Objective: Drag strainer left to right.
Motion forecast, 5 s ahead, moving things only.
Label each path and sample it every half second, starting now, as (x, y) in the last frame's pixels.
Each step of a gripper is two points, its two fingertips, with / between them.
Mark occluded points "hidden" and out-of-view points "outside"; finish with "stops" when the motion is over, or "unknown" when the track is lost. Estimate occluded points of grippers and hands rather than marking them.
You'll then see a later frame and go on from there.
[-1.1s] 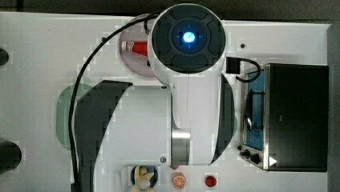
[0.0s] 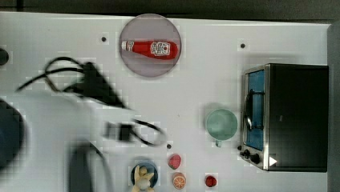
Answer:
green oval strainer: (81, 117) (81, 117) (81, 117) (81, 117) (84, 117) (89, 116) (116, 118) (139, 116) (162, 114) (180, 115) (185, 117)
gripper: (116, 131)/(93, 100) (68, 144)/(61, 117) (75, 133)/(71, 109) (88, 131)/(86, 109) (102, 132)/(102, 111) (106, 123)/(106, 102) (132, 127)/(134, 106) (155, 125)/(156, 104) (176, 123)/(177, 102) (191, 124)/(193, 103) (197, 125)/(197, 104)

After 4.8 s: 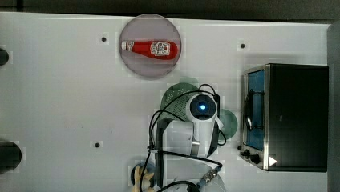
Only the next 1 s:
gripper: (195, 126)/(197, 106) (193, 127)/(189, 105) (195, 117)/(178, 92)

